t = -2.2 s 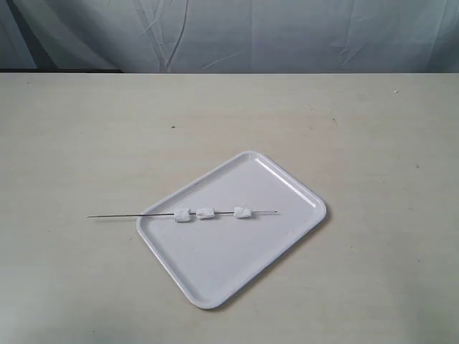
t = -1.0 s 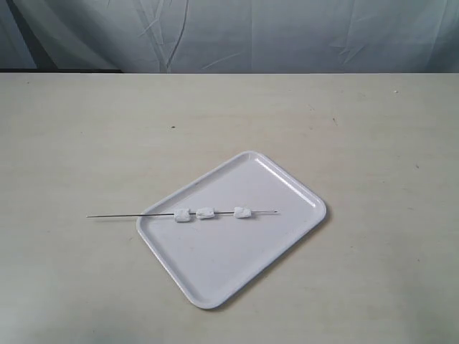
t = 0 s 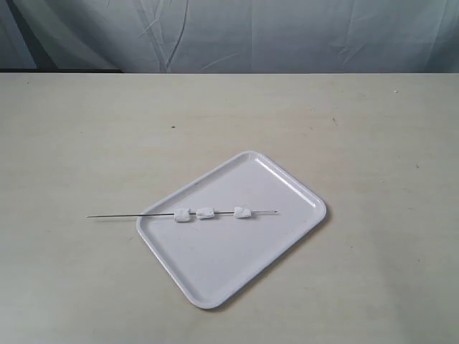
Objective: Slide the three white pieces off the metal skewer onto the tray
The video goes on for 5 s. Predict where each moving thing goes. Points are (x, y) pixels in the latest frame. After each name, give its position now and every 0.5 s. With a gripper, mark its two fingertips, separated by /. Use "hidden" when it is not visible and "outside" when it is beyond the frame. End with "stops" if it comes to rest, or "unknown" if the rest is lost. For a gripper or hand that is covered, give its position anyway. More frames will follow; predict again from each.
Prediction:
robot's left gripper: outside outside outside outside (92, 169)/(110, 212) (94, 183)/(107, 217) (105, 156)/(114, 185) (90, 132)/(108, 159) (125, 98)/(153, 111) (152, 85)/(159, 127) (142, 74)/(154, 115)
robot's right gripper: outside outside outside outside (356, 114)/(373, 106) (326, 175)/(342, 161) (326, 178)/(341, 164) (310, 164)/(326, 152) (310, 162)/(326, 150) (309, 159)/(325, 147) (309, 156)/(325, 144)

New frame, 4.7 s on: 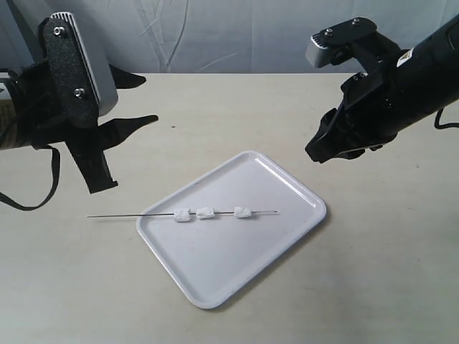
thin metal skewer: (182, 214) (182, 214) (182, 214) (182, 214) (182, 214) (182, 214) (182, 214) (182, 213) (181, 208) (181, 202) (183, 190)
small white piece: (242, 212) (242, 212) (242, 212) (242, 212) (242, 212) (242, 212) (242, 212) (242, 209) (242, 202) (243, 188) (243, 161)
small white piece: (205, 213) (205, 213) (205, 213) (205, 213) (205, 213) (205, 213) (205, 213) (205, 211) (205, 206) (206, 196) (212, 175)
small white piece: (182, 215) (182, 215) (182, 215) (182, 215) (182, 215) (182, 215) (182, 215) (182, 213) (183, 208) (184, 201) (189, 186)
robot's left gripper: (143, 75)/(155, 116) (129, 69)/(143, 108) (84, 70)/(104, 104) (100, 139)/(111, 172) (120, 184)/(126, 220) (121, 200)/(120, 235) (125, 201)/(125, 224) (127, 206)/(127, 226) (127, 217)/(127, 218) (128, 212)/(128, 213) (136, 201)/(136, 203)
robot's right gripper: (309, 156)/(325, 145) (309, 156)/(325, 144) (308, 154)/(325, 143) (308, 154)/(324, 143) (308, 154)/(324, 143) (308, 152)/(324, 141) (307, 147)/(324, 135) (307, 144)/(324, 132) (307, 144)/(324, 132) (306, 139)/(323, 127) (295, 125)/(313, 116)

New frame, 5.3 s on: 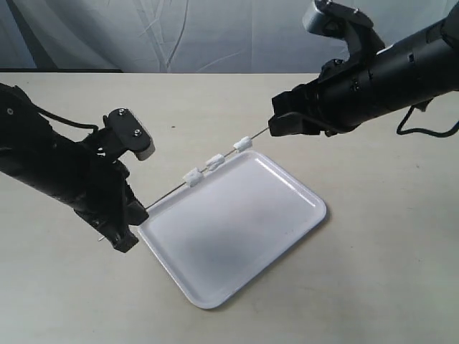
thin metal skewer: (184, 183) (174, 192) (167, 208) (172, 219) (171, 205) (170, 201) (170, 201) (162, 214) (154, 235) (146, 255) (140, 245)
small white piece: (243, 144) (221, 149) (212, 161) (217, 167) (209, 162) (205, 160) (204, 159) (206, 157) (220, 150) (237, 145) (239, 177)
small white piece: (215, 162) (200, 167) (193, 179) (199, 186) (193, 180) (190, 177) (189, 178) (182, 188) (173, 211) (164, 234) (159, 222)
small white piece: (193, 177) (181, 185) (174, 200) (180, 210) (178, 198) (176, 195) (175, 195) (168, 206) (158, 229) (148, 252) (144, 239)
robot's left gripper: (144, 216)/(145, 217) (136, 231)/(137, 232) (132, 256)/(133, 257) (139, 271)/(140, 272) (141, 256)/(142, 257) (141, 250)/(142, 251) (141, 254)/(142, 255) (134, 269)/(135, 270) (126, 285)/(127, 286) (110, 313)/(111, 314) (109, 297)/(111, 298)
robot's right gripper: (268, 129)/(287, 128) (239, 132)/(265, 145) (204, 154)/(228, 167) (197, 147)/(219, 162) (191, 150)/(214, 165) (199, 158)/(207, 163) (200, 159)/(206, 162) (205, 155)/(210, 159) (214, 151)/(220, 154) (234, 143)/(239, 146) (231, 158)/(237, 161)

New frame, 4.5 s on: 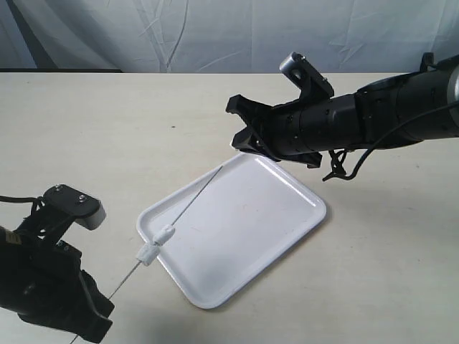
thin metal skewer: (146, 255) (140, 246) (140, 237) (144, 228) (165, 213) (175, 215) (178, 214) (173, 220) (156, 255) (145, 255) (154, 229)
small white piece: (237, 143) (239, 175) hidden hidden hidden hidden hidden (227, 194) stops
small white piece: (164, 234) (159, 223) (158, 213) (161, 206) (179, 195) (189, 196) (192, 196) (196, 196) (227, 173) (250, 159) (234, 189)
small white piece: (148, 253) (144, 240) (144, 230) (148, 222) (169, 209) (177, 211) (180, 212) (175, 218) (159, 251) (148, 251) (155, 227)
robot's left gripper: (111, 312)/(112, 313) (109, 298)/(110, 299) (111, 283)/(112, 284) (116, 279)/(118, 280) (141, 259)/(142, 260) (148, 266)/(149, 267) (150, 265)/(151, 266) (140, 273)/(141, 274) (124, 308)/(125, 309) (117, 310)/(118, 311) (127, 277)/(128, 278)
robot's right gripper: (232, 143)/(238, 147) (232, 155)/(237, 157) (224, 196)/(242, 204) (184, 192)/(200, 203) (180, 191)/(196, 201) (182, 186)/(199, 195) (187, 188)/(195, 192) (191, 188)/(199, 192) (224, 165)/(232, 170) (249, 150)/(256, 156) (230, 171)/(238, 176)

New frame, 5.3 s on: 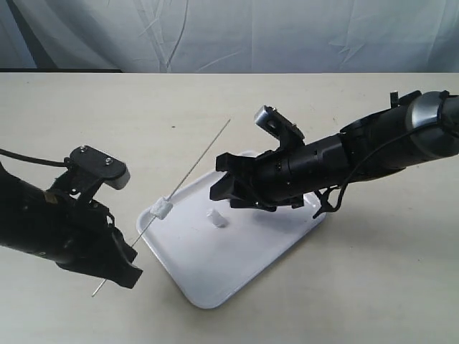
thin metal skewer: (161, 208) (170, 203) (186, 193) (193, 204) (188, 213) (154, 254) (156, 251) (156, 249) (144, 237) (151, 200) (184, 192)
small white piece: (217, 218) (207, 219) stops
small white piece: (161, 208) (170, 203) (186, 193) (198, 200) (200, 200) (203, 176) (209, 146) (227, 150) (254, 187) (259, 195) (259, 195)
robot's left gripper: (134, 259)/(135, 259) (142, 249)/(144, 250) (164, 242)/(165, 242) (171, 244)/(172, 245) (165, 248)/(166, 249) (134, 309)/(135, 310) (131, 312)/(132, 313) (127, 317)/(128, 318) (109, 301)/(110, 302) (105, 243)/(106, 244) (151, 226)/(153, 228)
robot's right gripper: (210, 194)/(231, 203) (189, 199)/(209, 210) (183, 192)/(202, 204) (186, 194)/(198, 201) (188, 195)/(194, 199) (193, 167)/(199, 170) (196, 139)/(203, 142) (219, 135)/(226, 138) (228, 187)/(246, 192) (263, 146)/(283, 147) (272, 151)/(298, 148)

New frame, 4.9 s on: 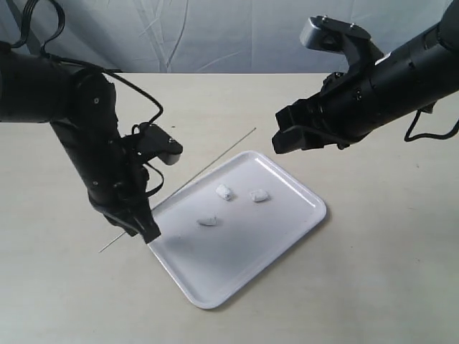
thin metal skewer: (178, 191) (208, 199) (206, 194) stops
small white piece: (225, 192) (219, 185) (217, 181) stops
small white piece: (207, 219) (211, 211) stops
robot's left gripper: (137, 230)/(138, 231) (155, 239)/(157, 242) (113, 160)/(115, 163) outside outside outside outside outside outside outside outside
robot's right gripper: (272, 147)/(299, 144) (272, 154)/(298, 151) (306, 139)/(308, 138) outside outside outside outside outside outside outside outside

